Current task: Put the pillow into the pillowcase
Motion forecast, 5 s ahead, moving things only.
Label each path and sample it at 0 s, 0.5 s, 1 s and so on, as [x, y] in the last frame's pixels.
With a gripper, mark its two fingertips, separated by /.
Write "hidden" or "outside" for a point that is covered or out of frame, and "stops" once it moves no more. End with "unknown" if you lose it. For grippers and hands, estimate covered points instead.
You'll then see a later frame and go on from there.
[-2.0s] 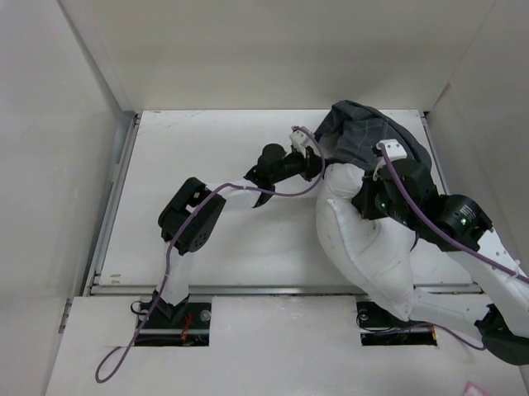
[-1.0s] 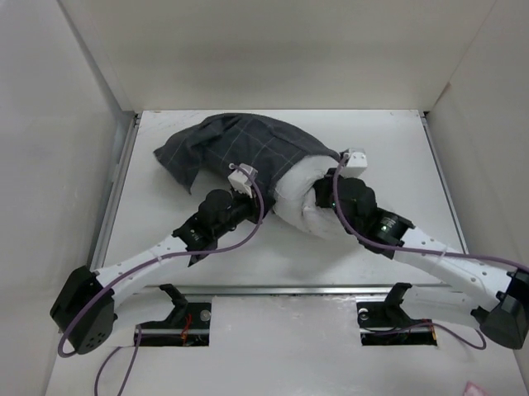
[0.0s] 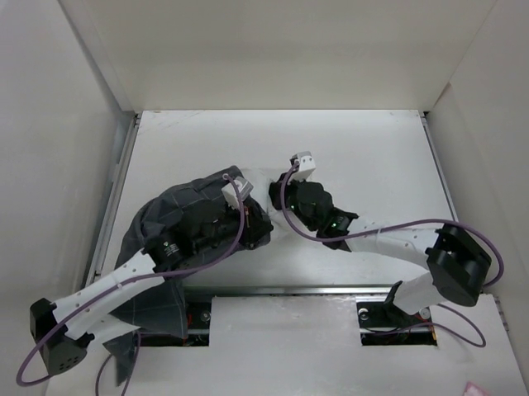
white pillow: [252, 206] [296, 178] [327, 165] [280, 184] [269, 191] [270, 195] [276, 194] [283, 189] [293, 189] stops
dark grey checked pillowcase: [178, 247] [257, 160] [322, 102] [257, 136] [243, 136] [241, 134] [253, 132] [284, 129] [333, 144] [344, 148] [345, 148]
robot's left gripper: [272, 225]/[273, 226] [286, 161]/[288, 161] [270, 167]/[271, 168] [240, 206]/[241, 206] [210, 209]/[233, 201] [219, 205]/[243, 203] [258, 215]/[264, 215] [254, 182]/[256, 181] [233, 179]/[259, 166] [225, 204]/[250, 194] [246, 223]/[268, 215]
robot's right gripper: [265, 185]/[265, 185] [310, 140]/[310, 140] [287, 146]/[287, 146] [249, 194]/[254, 193] [255, 186]/[280, 167] [269, 171]/[284, 157] [277, 151]/[277, 151] [295, 175]/[295, 175] [293, 198]/[296, 196] [290, 189]/[318, 175] [288, 185]/[315, 173]

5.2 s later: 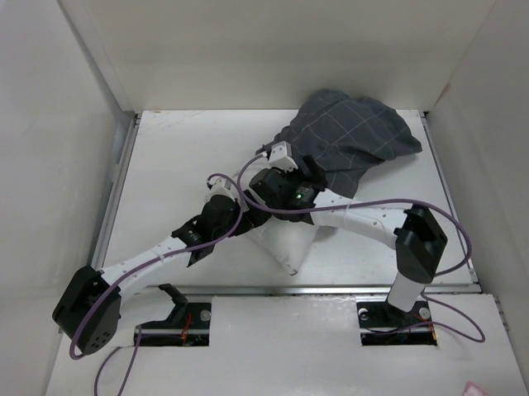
white pillow: [298, 190] [299, 188] [295, 157] [284, 129] [272, 117] [275, 118] [286, 116] [289, 123] [302, 113] [318, 82] [294, 77]
dark grey checked pillowcase: [345, 148] [347, 148] [359, 147] [359, 149] [344, 150] [346, 156] [352, 157] [355, 186] [323, 186] [307, 140] [298, 108]
robot's left gripper: [248, 222]/[269, 213] [249, 218]/[270, 211] [249, 131]/[280, 128] [164, 149]/[188, 128] [205, 182]/[225, 166] [248, 156]/[259, 152] [286, 160]/[291, 157] [304, 161]/[307, 155] [295, 154]/[296, 153] [255, 57]/[256, 58] [268, 82]/[270, 82]
robot's right gripper: [298, 178]/[323, 169] [308, 167]/[308, 167] [317, 91]/[317, 91] [337, 60]/[337, 60] [319, 67]/[319, 67] [315, 70]/[315, 70] [312, 78]/[312, 78] [301, 82]/[301, 82] [306, 92]/[306, 92] [367, 65]/[367, 65] [355, 41]/[355, 41]

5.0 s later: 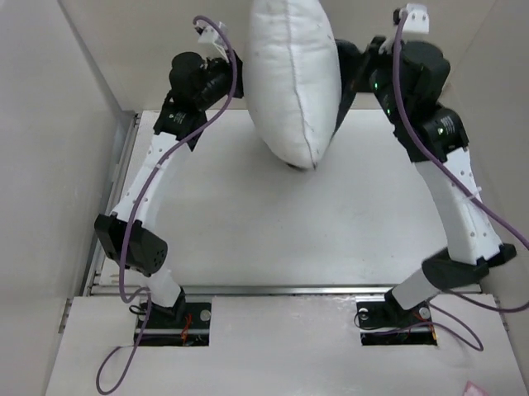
white pillow: [293, 78] [302, 66] [302, 89] [340, 89] [341, 91] [313, 76] [299, 108] [298, 111] [311, 94] [312, 90] [312, 89]
dark grey checked pillowcase: [302, 103] [261, 157] [285, 165] [332, 136] [351, 152] [303, 149] [294, 163] [297, 153] [314, 140] [312, 140] [306, 142]
robot's left gripper: [262, 72]/[264, 72] [259, 66]/[261, 66] [268, 79]/[270, 80] [266, 45]/[268, 45] [266, 72]/[268, 73] [263, 91]/[265, 91] [225, 28]/[227, 28] [232, 23]/[234, 23] [231, 0]/[233, 1] outside [250, 56]/[252, 57]
robot's right gripper: [353, 57]/[353, 57] [365, 63]/[365, 63] [374, 53]/[374, 53] [387, 22]/[387, 22] [390, 3]/[390, 3] outside [406, 33]/[406, 33] [378, 37]/[378, 37] outside [428, 41]/[428, 41] [337, 31]/[337, 31]

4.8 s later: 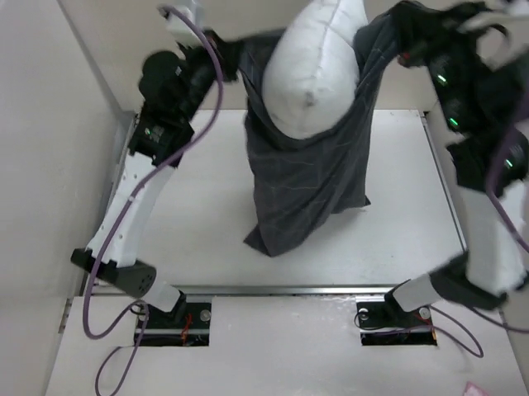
white pillow: [312, 91] [311, 85] [310, 78] [316, 90] [309, 140] [298, 181] [301, 180] [302, 178] [317, 183] [330, 186] [329, 186]
dark grey checked pillowcase: [308, 144] [304, 138] [301, 131] [322, 126] [331, 143] [316, 167] [316, 167] [317, 166] [332, 173] [345, 180] [344, 181]
robot's left gripper: [240, 38]/[242, 38] [200, 21]/[202, 20] [215, 21]/[217, 21] [258, 29]/[259, 29] [230, 204]/[251, 194] [203, 206]/[225, 192] [236, 222]/[253, 218] [245, 222]/[260, 219] [263, 212]/[268, 211] [254, 211]/[274, 204] [240, 209]/[256, 207]
robot's right gripper: outside [348, 67]/[348, 67] [346, 54]/[346, 54] outside [251, 116]/[256, 111] [260, 158]/[286, 140] [276, 221]/[292, 209] [279, 214]/[284, 211] [272, 223]/[272, 223] [260, 248]/[274, 230] [309, 182]/[341, 181]

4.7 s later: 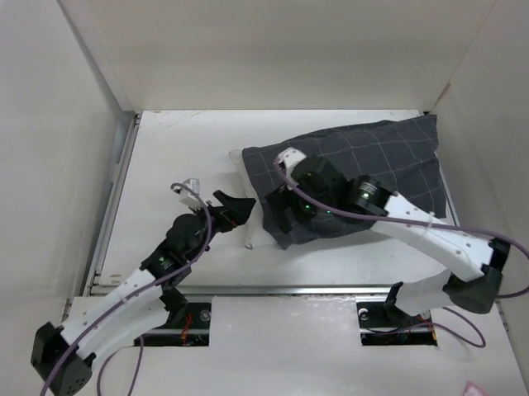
white pillow: [329, 186] [329, 186] [329, 186] [330, 185] [326, 184] [314, 182] [318, 177] [329, 169] [332, 167] [334, 166] [323, 163]
dark grey checked pillowcase: [344, 181] [344, 181] [344, 181] [344, 181] [337, 180] [321, 178] [322, 174] [332, 167] [337, 165] [340, 164] [324, 165]
robot's left gripper: [234, 206]/[254, 199] [253, 219]/[262, 220] [259, 220]/[267, 224] [272, 218]/[276, 221] [268, 215]/[269, 216] [222, 227]/[224, 227] [220, 216]/[249, 211] [222, 180]/[252, 173] [217, 145]/[243, 137] [262, 170]/[263, 170] [241, 201]/[266, 202]
robot's right gripper: [273, 220]/[298, 202] [338, 182]/[368, 190] [341, 179]/[369, 189] [339, 176]/[367, 186] [341, 174]/[368, 185] [347, 162]/[373, 174] [348, 152]/[374, 162] [361, 127]/[390, 133] [274, 178]/[301, 168] [300, 189]/[328, 188] [325, 186]/[357, 186]

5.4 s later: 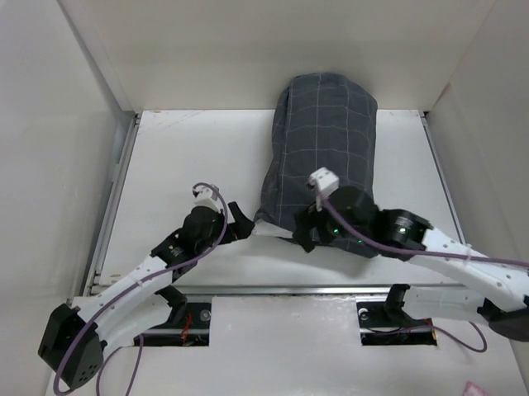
robot's left gripper: [228, 227]/[253, 223] [238, 227]/[261, 225] [260, 211]/[267, 212] [261, 208]/[262, 208] [247, 226]/[248, 226] [235, 224]/[253, 223] [198, 216]/[216, 205] [242, 225]/[253, 222] [269, 224]/[271, 224] [277, 207]/[279, 207] [226, 220]/[243, 210]
robot's right gripper: [291, 236]/[315, 219] [271, 241]/[296, 228] [293, 217]/[293, 217] [302, 207]/[302, 207] [295, 196]/[312, 205] [272, 224]/[302, 230] [225, 257]/[246, 233] [274, 220]/[294, 203] [285, 209]/[285, 209] [259, 218]/[259, 218] [244, 240]/[262, 218]

